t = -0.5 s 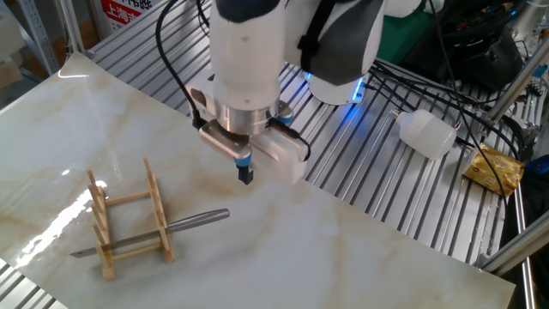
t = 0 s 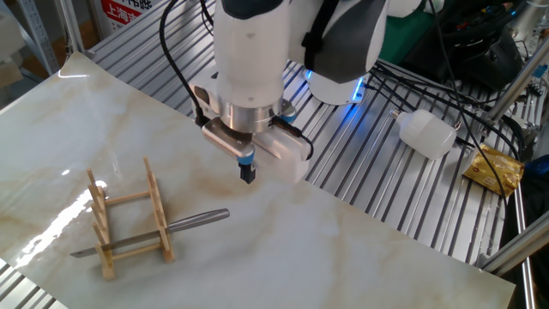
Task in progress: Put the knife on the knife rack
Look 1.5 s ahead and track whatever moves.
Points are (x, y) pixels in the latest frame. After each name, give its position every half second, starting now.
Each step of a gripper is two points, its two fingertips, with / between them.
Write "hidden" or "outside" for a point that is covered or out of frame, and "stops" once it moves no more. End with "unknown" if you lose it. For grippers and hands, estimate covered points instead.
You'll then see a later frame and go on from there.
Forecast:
gripper: (248, 179)/(248, 179) (247, 176)/(247, 176) (248, 172)/(248, 172) (247, 167)/(247, 167)

